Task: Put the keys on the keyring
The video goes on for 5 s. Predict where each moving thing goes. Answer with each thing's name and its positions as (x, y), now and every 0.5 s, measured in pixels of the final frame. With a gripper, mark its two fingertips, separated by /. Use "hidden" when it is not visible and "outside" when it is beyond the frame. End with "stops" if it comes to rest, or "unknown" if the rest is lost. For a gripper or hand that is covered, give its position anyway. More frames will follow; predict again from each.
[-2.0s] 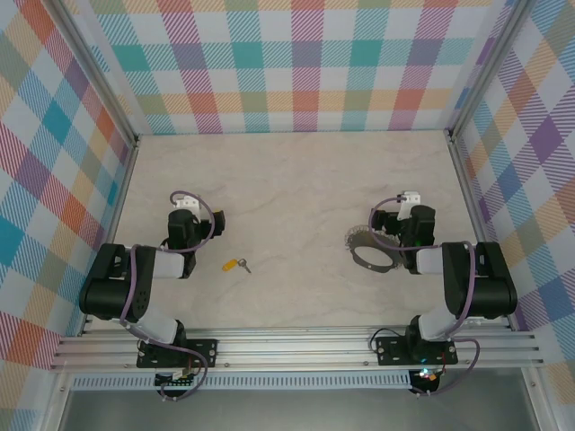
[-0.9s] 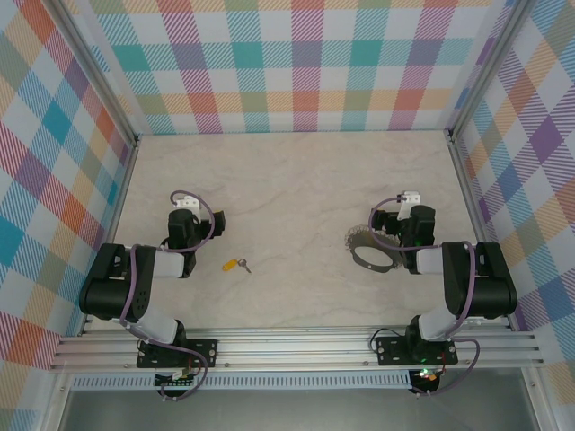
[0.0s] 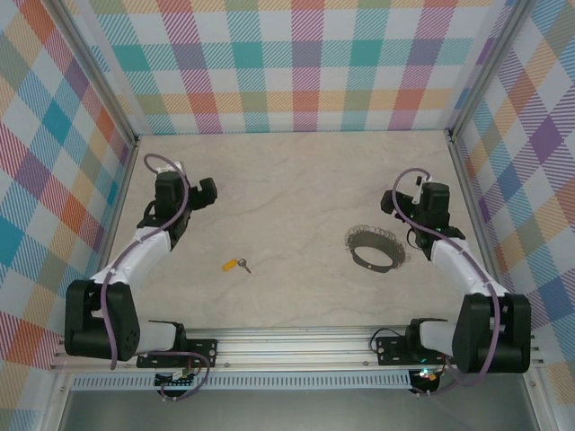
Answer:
large metal keyring with small rings: (376, 249) (376, 249) (376, 249) (376, 249) (358, 246) (328, 241) (309, 238) (307, 238) stops
robot's left gripper: (177, 193)/(207, 184) (204, 217)/(232, 204) (215, 228)/(242, 216) (210, 229)/(238, 216) (211, 230)/(239, 217) (212, 230)/(240, 218) (220, 236)/(248, 225) (230, 243)/(258, 232) (233, 243)/(262, 233) stops
robot's right gripper: (390, 196)/(417, 206) (362, 235)/(381, 244) (349, 248)/(369, 256) (337, 242)/(356, 249) (320, 239)/(340, 244) (276, 228)/(295, 231) (295, 245)/(314, 246) (309, 262)/(328, 263) (305, 261)/(324, 261) stops

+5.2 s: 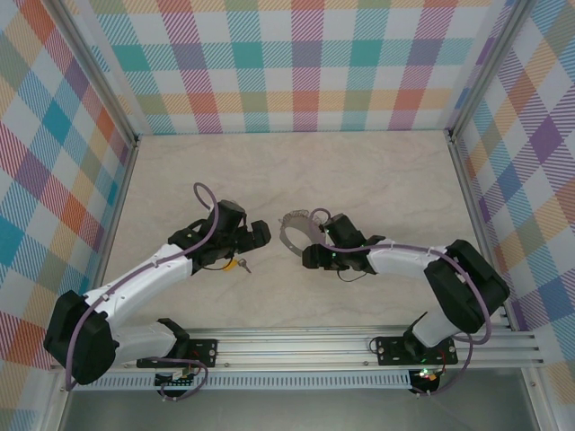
large metal keyring with small rings: (305, 235) (304, 233) (304, 232) (304, 231) (304, 231) (304, 230) (303, 229) (302, 227) stops
robot's left gripper: (234, 243)/(264, 233) (235, 243)/(264, 233) (235, 242)/(264, 233) (235, 242)/(264, 233) (236, 241)/(265, 233) (236, 241)/(266, 233) (236, 242)/(265, 233) (235, 241)/(265, 233) (232, 234)/(263, 226) (250, 195)/(277, 197) (277, 194)/(289, 199)
robot's right gripper: (305, 260)/(322, 261) (304, 257)/(320, 257) (306, 254)/(322, 254) (308, 252)/(320, 252) (309, 248)/(320, 248) (309, 249)/(319, 249) (313, 249)/(316, 249) (316, 249)/(316, 249) (318, 240)/(318, 240) (316, 204)/(316, 204) (312, 203)/(312, 202)

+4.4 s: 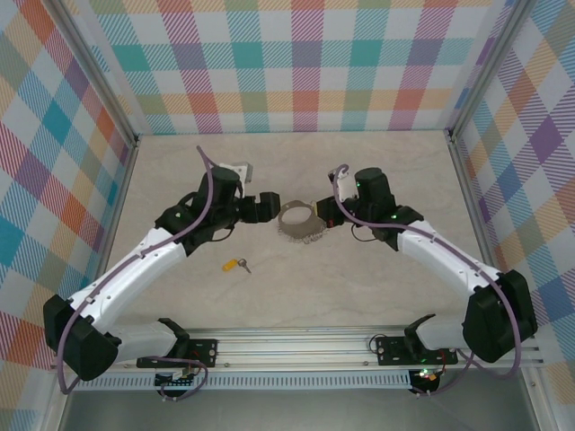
robot's left gripper: (246, 200)/(276, 201) (274, 192)/(287, 198) (290, 195)/(298, 200) (293, 195)/(300, 200) (296, 195)/(302, 200) (297, 199)/(303, 203) (303, 199)/(303, 199) (302, 199)/(302, 199) (303, 200)/(303, 200) (304, 206)/(304, 206) (305, 208)/(305, 208)
robot's right gripper: (316, 206)/(316, 206) (312, 202)/(312, 202) (309, 206)/(309, 205) (306, 206)/(306, 206) (306, 206)/(306, 205) (306, 204)/(306, 204) (307, 201)/(307, 201) (317, 197)/(321, 193) (325, 196)/(328, 193) (316, 202)/(317, 199) (313, 205)/(313, 203)

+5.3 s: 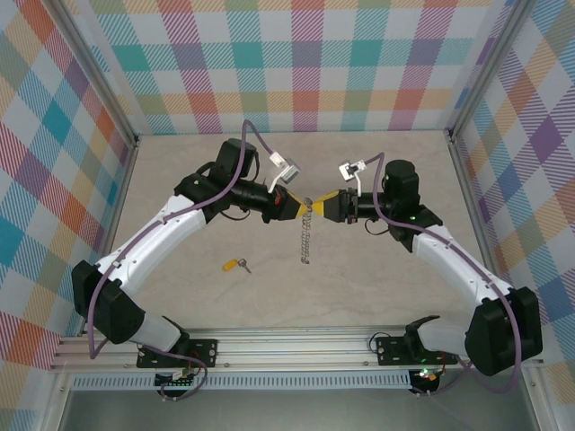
large metal keyring with small rings: (306, 231) (307, 233) (307, 234) (309, 233) (307, 235) (304, 232) (303, 221) (302, 214) (304, 215) stops
robot's left gripper: (305, 209)/(305, 209) (305, 208)/(305, 209) (305, 208)/(305, 209) (305, 209)/(305, 209) (305, 210)/(305, 210) (301, 198)/(306, 203) (283, 179)/(297, 185) (298, 179)/(307, 184) (304, 180)/(308, 183) (304, 183)/(307, 186) (305, 187)/(305, 187)
robot's right gripper: (313, 207)/(314, 204) (315, 206)/(316, 203) (312, 207)/(313, 204) (310, 208)/(310, 206) (310, 208)/(310, 208) (309, 202)/(309, 202) (312, 187)/(312, 187) (311, 182)/(311, 182) stops

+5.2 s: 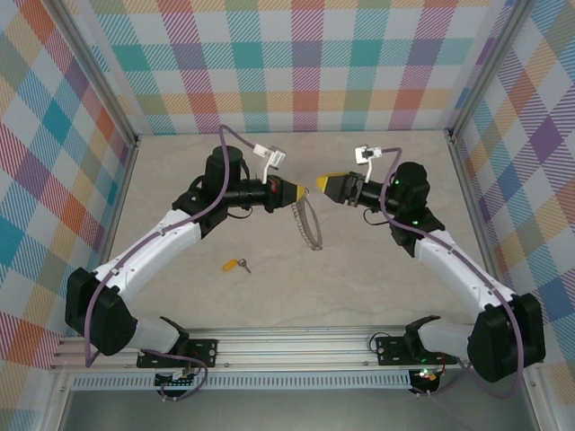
large metal keyring with small rings: (307, 220) (308, 212) (310, 213) (312, 214) (311, 213) (311, 210) (316, 200) (312, 190) stops
robot's left gripper: (303, 190)/(303, 190) (308, 182)/(308, 183) (311, 185)/(311, 185) (312, 186)/(312, 186) (313, 185)/(313, 185) (305, 174)/(312, 179) (297, 167)/(303, 168) (303, 161)/(307, 162) (306, 160)/(310, 161) (310, 162)/(313, 163) (312, 161)/(312, 161)
robot's right gripper: (318, 180)/(323, 178) (321, 190)/(325, 187) (317, 186)/(319, 183) (315, 188)/(316, 187) (316, 188)/(316, 187) (317, 183)/(317, 183) (322, 169)/(322, 169) (320, 159)/(320, 159) stops

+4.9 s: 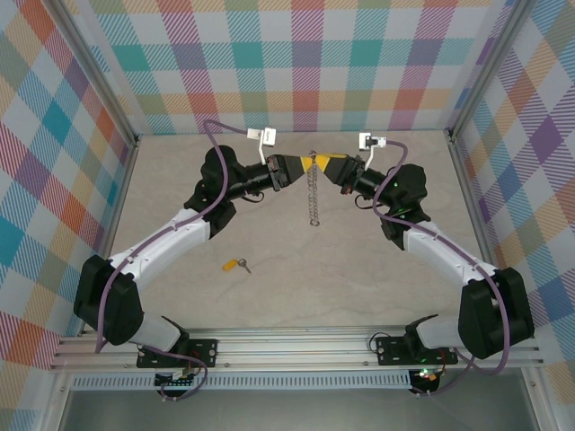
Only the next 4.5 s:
large metal keyring with small rings: (314, 189) (315, 188) (316, 187) (316, 196) (315, 208) (316, 212) (317, 210) (314, 208) (320, 198) (321, 195)
robot's left gripper: (311, 161)/(312, 161) (314, 161)/(315, 161) (317, 164)/(317, 164) (317, 172)/(317, 172) (319, 185)/(319, 185) (320, 188)/(320, 188) (320, 186)/(320, 187) (314, 176)/(321, 183) (301, 170)/(305, 173) (309, 161)/(311, 163)
robot's right gripper: (317, 158)/(317, 158) (317, 158)/(317, 158) (324, 159)/(328, 158) (330, 177)/(333, 175) (327, 183)/(329, 181) (324, 180)/(325, 179) (322, 182)/(322, 181) (324, 179)/(324, 179) (327, 172)/(327, 172) (330, 160)/(330, 160)

